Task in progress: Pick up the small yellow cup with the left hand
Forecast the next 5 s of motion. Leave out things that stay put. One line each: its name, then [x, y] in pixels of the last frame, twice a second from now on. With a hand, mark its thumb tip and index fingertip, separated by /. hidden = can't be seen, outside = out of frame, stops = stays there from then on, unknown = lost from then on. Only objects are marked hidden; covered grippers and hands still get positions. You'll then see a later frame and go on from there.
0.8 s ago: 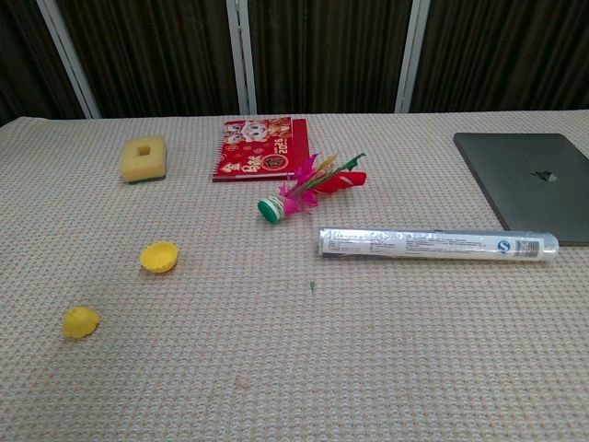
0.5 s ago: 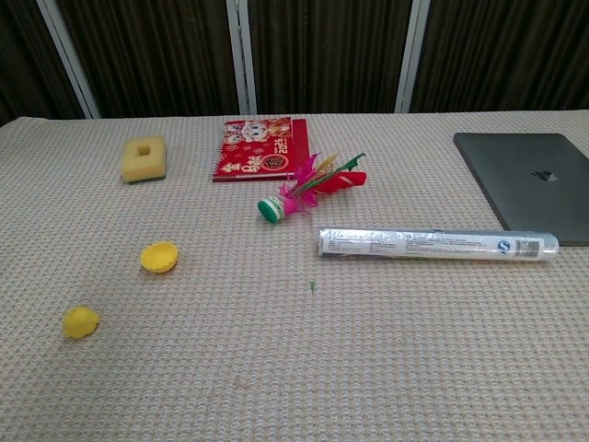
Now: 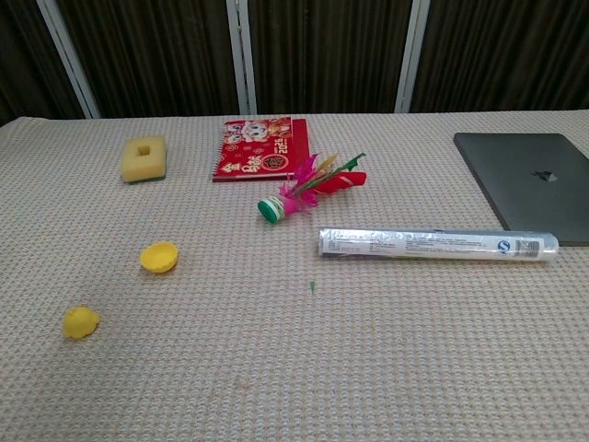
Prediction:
small yellow cup: [80, 322] [80, 322] [80, 322] [80, 322] [80, 322] [80, 322] [79, 323] [76, 312] [76, 286] [99, 251] [131, 253]
five-fingered robot hand: outside outside outside [39, 325]/[92, 257] [59, 338]/[97, 287] [64, 340]/[92, 302] [72, 339]/[93, 308] [73, 328]/[91, 299] [74, 301]/[90, 273] [97, 265]/[112, 240] [130, 267]/[142, 243]

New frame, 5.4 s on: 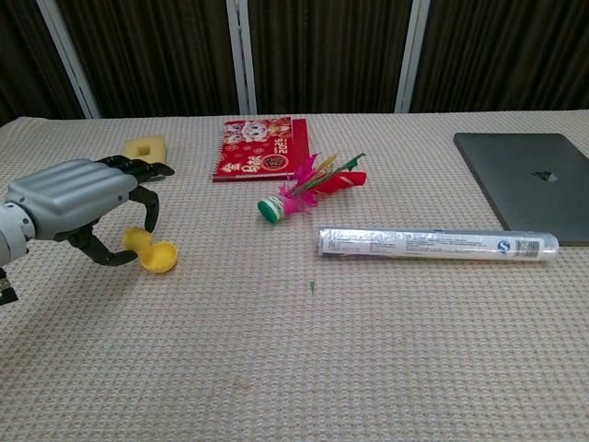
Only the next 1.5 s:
small yellow cup: [137, 241] [152, 250] [160, 255] [160, 260]
five-fingered robot hand: [136, 254]/[149, 231] [151, 263]/[164, 239] [158, 269]/[174, 239] [156, 274]/[179, 234]

